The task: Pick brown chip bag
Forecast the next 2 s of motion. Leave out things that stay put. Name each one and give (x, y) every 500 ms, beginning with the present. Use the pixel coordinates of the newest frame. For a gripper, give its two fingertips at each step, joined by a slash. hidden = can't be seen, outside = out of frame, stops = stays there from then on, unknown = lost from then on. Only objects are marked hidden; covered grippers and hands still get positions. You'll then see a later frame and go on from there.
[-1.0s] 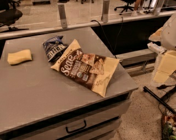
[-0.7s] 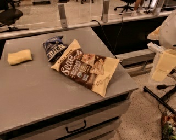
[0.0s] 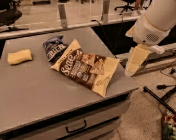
robot gripper: (128, 75)/(126, 35) (111, 74)/(109, 38) (100, 74)/(99, 44) (93, 75)/(92, 51) (85, 75)/(85, 58)

